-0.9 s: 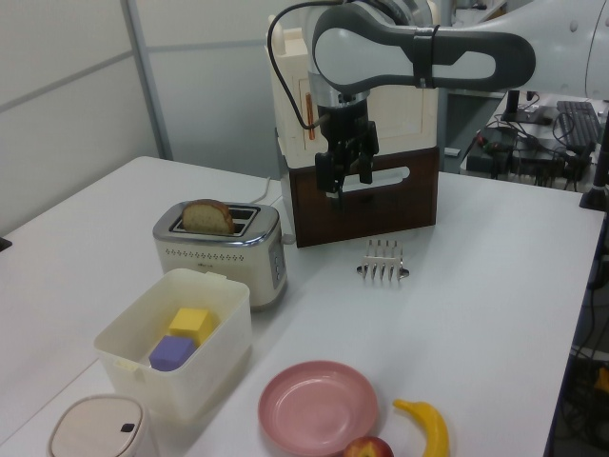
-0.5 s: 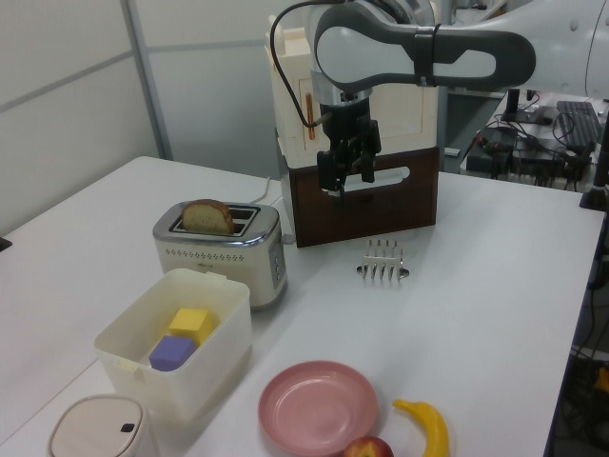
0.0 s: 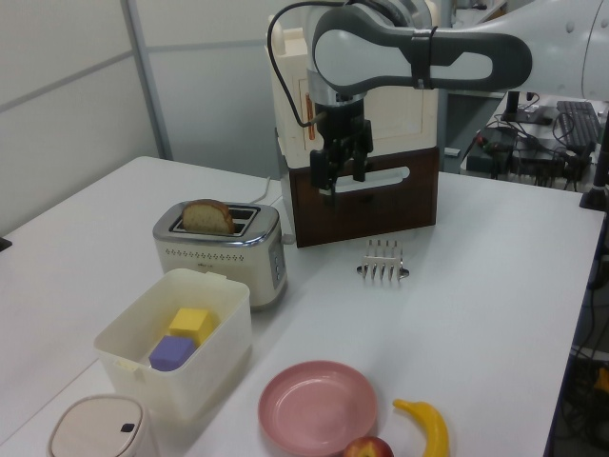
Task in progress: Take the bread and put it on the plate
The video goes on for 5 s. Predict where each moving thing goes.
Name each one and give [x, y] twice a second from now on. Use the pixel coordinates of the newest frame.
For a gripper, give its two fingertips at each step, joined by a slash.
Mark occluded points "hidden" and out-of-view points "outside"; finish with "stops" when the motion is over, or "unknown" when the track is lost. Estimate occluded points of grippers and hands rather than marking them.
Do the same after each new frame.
slice of bread: [209, 231] [209, 231] [209, 231] [209, 231] [209, 232] [206, 233] [201, 193] [226, 168] [280, 210] [322, 263] [337, 324]
gripper: [357, 181]/[330, 204] [305, 166]/[277, 186] [261, 173]/[233, 194] [232, 190]/[204, 212] [227, 213]/[202, 235] [209, 220]/[205, 225] [203, 173]/[197, 176] [229, 145]/[224, 147] [277, 191]/[273, 194] [310, 244]/[308, 247] [319, 304]/[318, 308]

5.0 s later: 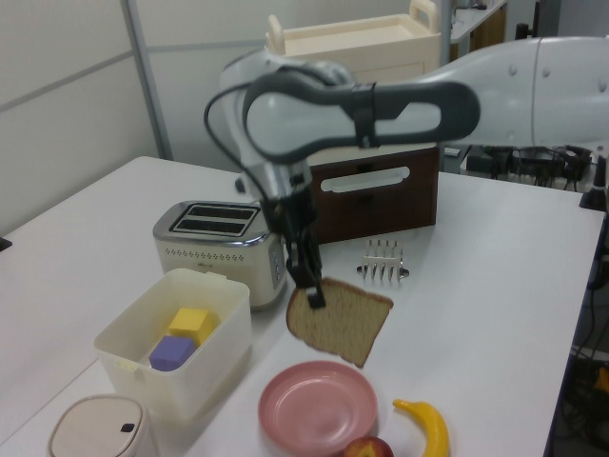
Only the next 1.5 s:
slice of bread: [338, 321] [321, 386] [296, 425] [297, 426]
gripper: [319, 301]/[318, 304] [300, 368]/[299, 376] [288, 348]/[281, 378] [294, 292]/[283, 321]

